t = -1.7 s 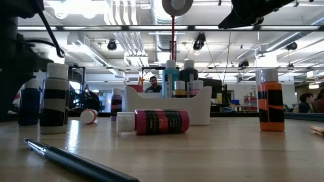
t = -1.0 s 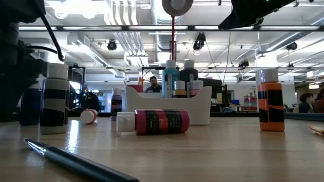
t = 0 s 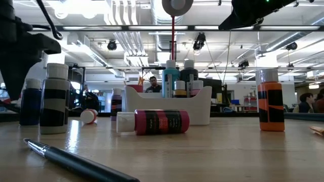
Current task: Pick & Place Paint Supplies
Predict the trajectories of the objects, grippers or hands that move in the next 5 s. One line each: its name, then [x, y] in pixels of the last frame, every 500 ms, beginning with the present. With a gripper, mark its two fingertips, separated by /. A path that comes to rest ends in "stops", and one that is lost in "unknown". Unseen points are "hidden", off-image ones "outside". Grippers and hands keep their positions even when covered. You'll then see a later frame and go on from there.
thin black paintbrush: hidden hidden hidden hidden hidden hidden [29, 72] [70, 52] [126, 28] [130, 45] [135, 62]
robot's left gripper: outside/[13, 95] outside outside outside outside [1, 108]/[1, 108] [48, 68]/[48, 68] [95, 34]/[95, 34] [131, 21]/[131, 21] [134, 42]/[134, 42] [137, 57]/[137, 57]
robot's right gripper: [219, 29]/[223, 29] [219, 29]/[223, 29] [219, 29]/[223, 29] [220, 29]/[223, 29] [220, 29]/[222, 29] [220, 29]/[222, 29] [220, 29]/[222, 29] [220, 31]/[223, 31] [220, 34]/[223, 34] [221, 38]/[224, 38] [221, 40]/[225, 40]

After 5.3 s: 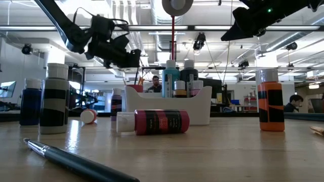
thin black paintbrush: [137, 72] [134, 82] [133, 83] hidden hidden hidden hidden hidden hidden hidden hidden
robot's left gripper: [137, 65]/[137, 65] [133, 74]/[134, 74] [132, 75]/[134, 75] [131, 70]/[136, 70] [128, 46]/[131, 44] [109, 59]/[110, 57] [109, 65]/[110, 62] [126, 54]/[128, 50] [132, 44]/[134, 40] [135, 32]/[136, 30] [134, 33]/[136, 31]
robot's right gripper: [222, 40]/[225, 40] [222, 40]/[224, 40] [222, 40]/[224, 40] [221, 40]/[225, 40] [221, 40]/[225, 40] [222, 40]/[224, 40] [221, 40]/[224, 40] [255, 30]/[255, 34] [310, 8]/[311, 16] outside outside

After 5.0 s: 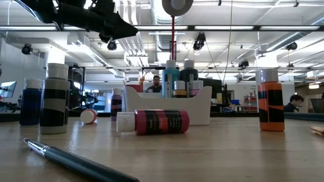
green paint bottle: hidden hidden hidden hidden hidden hidden hidden [279, 3] [229, 3] [187, 9] [178, 19]
robot's left gripper: [134, 33]/[136, 31] [137, 39]/[139, 36] [140, 40]/[142, 38] [140, 40]/[142, 38] [140, 40]/[142, 38] [140, 40]/[142, 38] [140, 40]/[142, 38] [142, 34]/[143, 31] [142, 5]/outside outside outside
robot's right gripper: outside outside outside outside outside outside outside outside/[282, 3] outside outside/[182, 6] [171, 9]/[171, 16]

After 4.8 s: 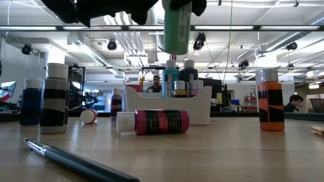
green paint bottle: [178, 18] [179, 20] [176, 21] [173, 22] [173, 23] [170, 26] [157, 33] [150, 49] [149, 54] [149, 56] [148, 58]
robot's left gripper: outside outside outside outside outside outside [159, 5]/outside [155, 21]/[154, 17] [154, 23]/[154, 19] [153, 29]/[153, 26] [151, 36]/[151, 32]
robot's right gripper: [174, 10]/[173, 17] [172, 15]/[172, 22] [170, 14]/[170, 20] [168, 16]/[168, 22] [168, 17]/[168, 23] [169, 17]/[169, 23] [201, 7]/[201, 20] [232, 19]/[237, 24] [240, 29]/[246, 33] [236, 22]/[239, 25] [236, 26]/[237, 26]

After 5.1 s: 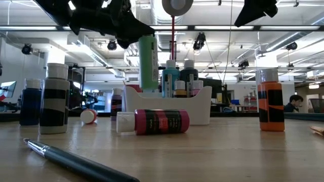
green paint bottle: [148, 59] [152, 74] [154, 84] [154, 87] [154, 90] stops
robot's left gripper: [152, 35]/[152, 32] [156, 49]/[156, 46] [159, 59]/[159, 56] [161, 63]/[161, 60] [160, 66]/[160, 62] [145, 27]/[144, 20] [131, 23]/[129, 15] stops
robot's right gripper: [236, 26]/[237, 27] [234, 25]/[237, 26] [233, 25]/[237, 27] [234, 27]/[238, 29] [234, 27]/[238, 29] [237, 27]/[238, 30] [266, 28]/[264, 33] [275, 48]/[270, 56] [307, 63]/[303, 73] [296, 99]/[290, 106] [264, 111]/[266, 114]

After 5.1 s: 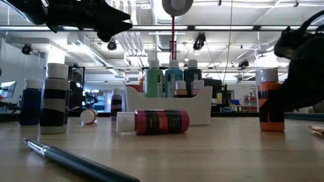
orange paint bottle: [270, 100] [268, 87] [219, 39] [210, 29] [207, 27] [204, 24] [199, 25] [185, 37] [172, 49] [161, 60] [161, 74]
robot's left gripper: [131, 25]/[129, 17] [132, 31]/[131, 21] [156, 25]/[153, 16] [185, 19]/[183, 11] [200, 12]/[198, 2] [203, 9]/[202, 0] [206, 9]/[205, 2] [200, 17]/[200, 12] [169, 20]/[171, 15] [158, 40]/[160, 37] [164, 57]/[166, 56]
robot's right gripper: [260, 110]/[262, 113] [254, 99]/[254, 101] [211, 51]/[211, 54] [201, 40]/[201, 42] [196, 35]/[197, 38] [193, 31]/[194, 34] [193, 32]/[194, 34] [197, 31]/[198, 36] [230, 47]/[234, 51] [235, 39]/[242, 42] [237, 42]/[244, 45]

